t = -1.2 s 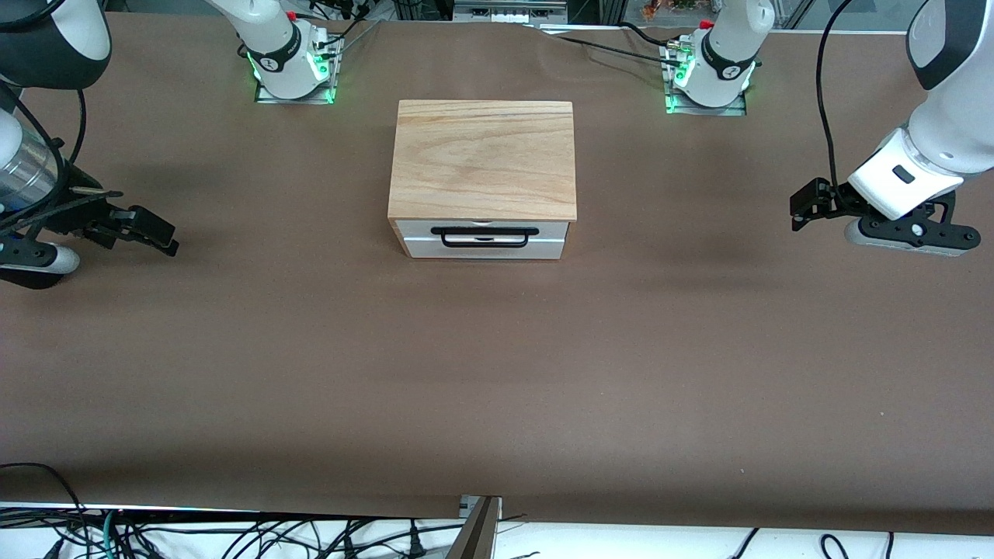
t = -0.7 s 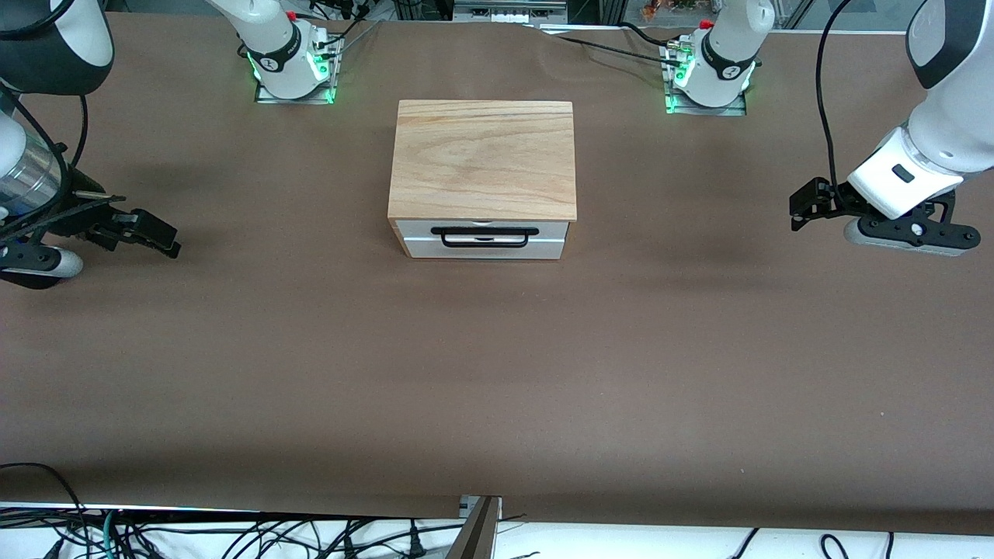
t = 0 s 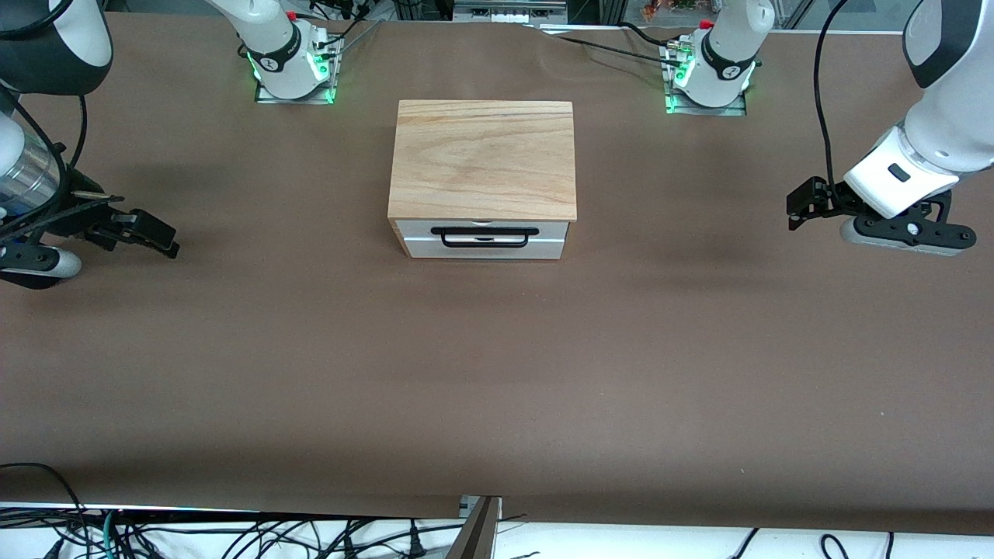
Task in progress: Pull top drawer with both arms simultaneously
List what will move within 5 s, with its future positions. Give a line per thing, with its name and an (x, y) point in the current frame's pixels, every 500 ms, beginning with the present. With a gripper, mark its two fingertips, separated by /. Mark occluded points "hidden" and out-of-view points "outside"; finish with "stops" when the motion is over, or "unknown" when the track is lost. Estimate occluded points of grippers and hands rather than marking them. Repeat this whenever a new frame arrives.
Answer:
robot's left gripper: (792, 224)/(854, 232) (780, 216)/(840, 226) (774, 215)/(834, 226) (716, 210)/(767, 225) (615, 225)/(647, 243) (553, 243)/(566, 263) (519, 245)/(522, 261) (515, 235)/(516, 247) (514, 239)/(514, 242) stops
robot's right gripper: (116, 246)/(172, 253) (116, 246)/(172, 253) (116, 246)/(172, 253) (186, 259)/(230, 264) (284, 274)/(311, 273) (356, 286)/(357, 273) (411, 270)/(407, 253) (444, 251)/(440, 232) (451, 243)/(448, 229) (453, 239)/(453, 235) (455, 246)/(454, 243)

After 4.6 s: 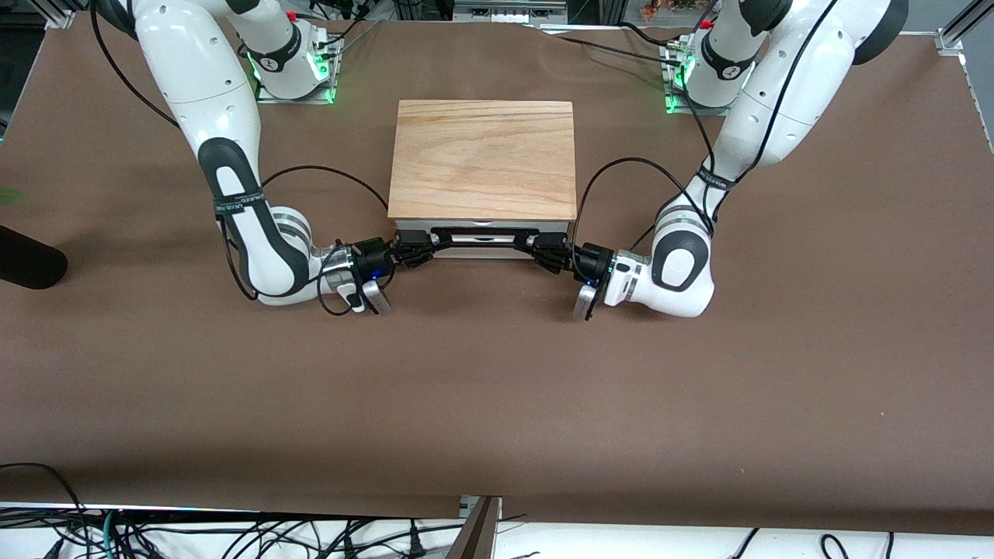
white-fronted wooden drawer with black handle: (483, 177) (483, 185) (482, 207) (481, 229) (480, 245) stops
robot's left gripper: (514, 239)/(514, 243) (515, 248)/(516, 252) (514, 278)/(515, 281) (515, 300)/(515, 303) (512, 310)/(513, 312) (510, 302)/(512, 312) (531, 309)/(539, 327) (591, 310)/(615, 345) (707, 297)/(749, 337) (759, 247)/(819, 267) (768, 214)/(831, 223)
robot's right gripper: (453, 239)/(453, 235) (455, 250)/(454, 247) (453, 281)/(452, 278) (452, 303)/(451, 301) (448, 315)/(447, 312) (419, 354)/(414, 343) (406, 364)/(404, 361) (376, 366)/(391, 371) (278, 346)/(317, 344) (129, 305)/(181, 303) (114, 239)/(168, 243)

